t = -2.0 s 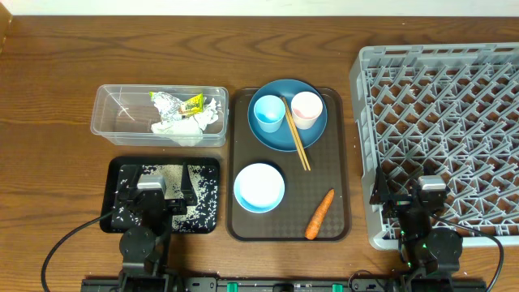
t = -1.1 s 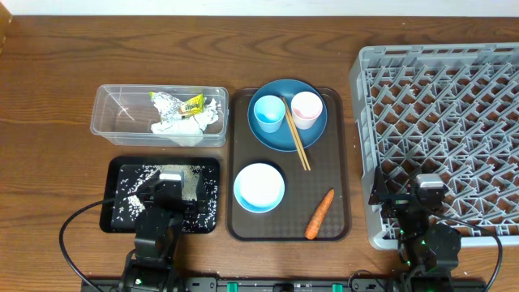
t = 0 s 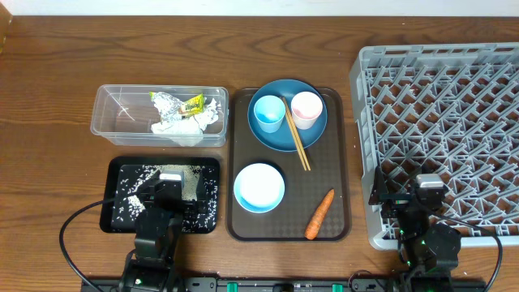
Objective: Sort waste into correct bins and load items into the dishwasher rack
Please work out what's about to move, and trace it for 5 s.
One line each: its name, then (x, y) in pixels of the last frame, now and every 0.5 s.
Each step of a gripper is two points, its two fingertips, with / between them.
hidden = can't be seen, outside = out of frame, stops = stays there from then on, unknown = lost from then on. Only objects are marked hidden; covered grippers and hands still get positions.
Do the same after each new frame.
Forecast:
robot's left gripper: (160, 172)/(201, 176) (160, 172)/(201, 176) (160, 172)/(201, 176) (160, 172)/(201, 175) (141, 166)/(185, 165) (127, 155)/(175, 153) (126, 155)/(172, 152) (134, 155)/(180, 155) (101, 143)/(159, 139) (113, 131)/(146, 127) (143, 111)/(175, 105)

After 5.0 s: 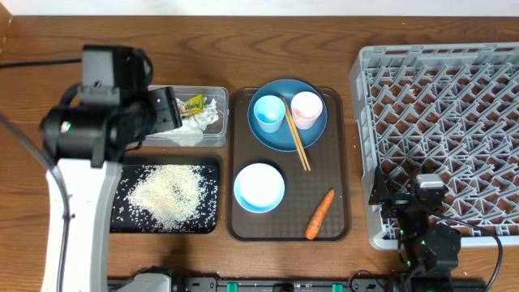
light blue cup: (269, 114) (269, 114) (269, 114) (269, 114) (269, 114) (269, 114) (269, 114) (269, 114) (269, 114) (269, 113) (264, 102)
robot's left gripper: (143, 111)/(175, 105) (137, 115)/(170, 109) (149, 105)/(182, 97) (143, 106)/(172, 92) (134, 110)/(165, 94) (146, 110)/(178, 96) (211, 91)/(235, 89) (254, 91)/(275, 89) (251, 108)/(268, 106) (253, 116)/(265, 115) (242, 105)/(242, 105)
robot's right gripper: (378, 167)/(421, 166) (378, 167)/(421, 166) (378, 167)/(421, 166) (374, 165)/(418, 161) (376, 167)/(423, 157) (376, 135)/(422, 125) (382, 129)/(423, 123) (385, 127)/(426, 125) (379, 125)/(418, 123) stops

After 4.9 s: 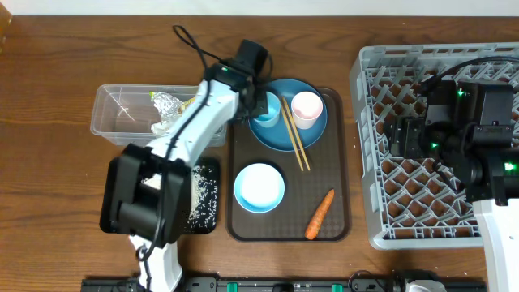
light blue cup: (266, 109) (258, 77) (292, 75) (314, 84) (315, 84) (324, 76) (366, 71) (414, 68) (403, 82) (393, 97) (390, 100)
robot's left gripper: (249, 109)/(250, 109) (241, 81)/(242, 81) (274, 79)/(274, 78) (295, 86)/(296, 86) (297, 87)/(298, 87) (289, 83)/(297, 81) (237, 74)/(248, 69) (206, 98)/(220, 92) (183, 113)/(199, 109) (181, 116)/(197, 112) (177, 115)/(193, 111)
robot's right gripper: (385, 126)/(418, 125) (356, 130)/(390, 116) (352, 123)/(360, 95) (334, 115)/(333, 81) (317, 106)/(319, 86) (321, 99)/(323, 78) (360, 87)/(373, 82) (418, 81)/(444, 84) (398, 94)/(422, 96) (385, 108)/(408, 109) (383, 108)/(406, 109)

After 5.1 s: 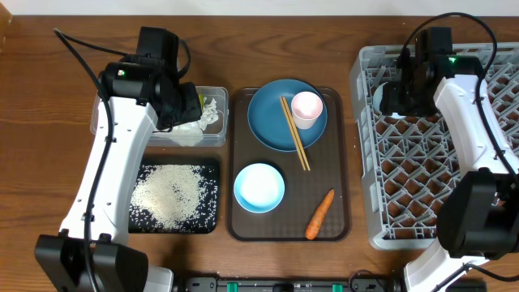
light blue cup: (390, 100) (388, 107) stops
pink cup: (307, 109) (307, 109) (307, 109) (307, 109) (307, 109) (307, 109) (307, 110) (309, 110) (305, 96) (295, 46) (305, 51)
robot's left gripper: (177, 115)/(193, 111) (177, 115)/(193, 111) (177, 112)/(193, 108) (203, 83)/(220, 81) (277, 91)/(293, 92) (285, 109)/(297, 108) (293, 109)/(303, 108) (294, 107)/(296, 107) (289, 90)/(290, 90) (273, 52)/(273, 52) (302, 67)/(303, 66)
robot's right gripper: (383, 108)/(406, 109) (383, 108)/(405, 109) (379, 107)/(409, 108) (388, 89)/(422, 90) (389, 100)/(424, 101) (389, 100)/(424, 101) (390, 101)/(424, 102) (390, 103)/(423, 104) (389, 100)/(421, 102) (386, 88)/(397, 86) (349, 91)/(353, 74)

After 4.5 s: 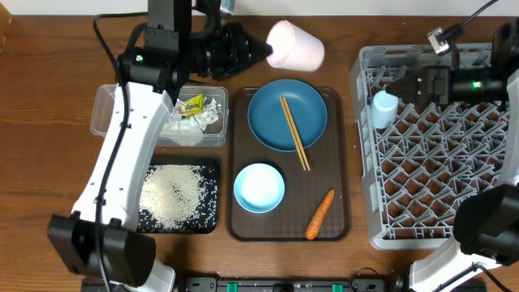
pink cup: (295, 46) (305, 51) (316, 57) (326, 62) (327, 61) (328, 65) (322, 64) (319, 67) (371, 69) (442, 86) (453, 95)
robot's left gripper: (273, 52)/(273, 52) (302, 67)/(303, 66) (303, 68)/(304, 67) (300, 67)/(301, 67) (301, 69)/(303, 68) (302, 71)/(303, 71) (298, 68)/(299, 68) (294, 69)/(300, 65) (251, 78)/(260, 73) (233, 96)/(244, 92) (236, 98)/(248, 96)
robot's right gripper: (386, 88)/(397, 86) (349, 91)/(353, 74) (335, 90)/(336, 70) (336, 84)/(335, 68) (340, 82)/(340, 64) (340, 82)/(340, 59) (333, 81)/(332, 63) (332, 83)/(332, 65) (381, 74)/(396, 72) (447, 88)/(475, 93) (445, 94)/(473, 99)

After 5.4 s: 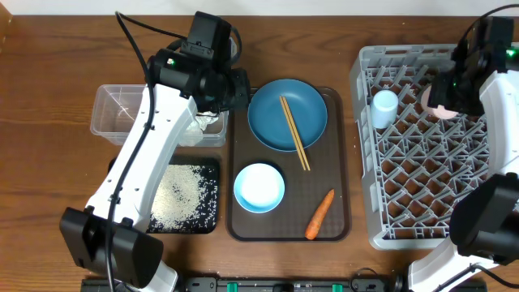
pink cup: (441, 101) (432, 107) stops
robot's left gripper: (235, 98)/(247, 96) (232, 98)/(247, 95) (214, 91)/(230, 88) (153, 101)/(174, 94) (120, 127)/(140, 115) (125, 138)/(146, 125) (128, 143)/(149, 131) stops
robot's right gripper: (432, 101)/(458, 106) (420, 105)/(458, 112) (429, 74)/(470, 81) (380, 75)/(411, 77) (297, 99)/(319, 90) (276, 130)/(295, 119) (283, 135)/(298, 128) (281, 133)/(294, 127) (282, 134)/(292, 129) (277, 128)/(295, 120) (277, 125)/(289, 120)

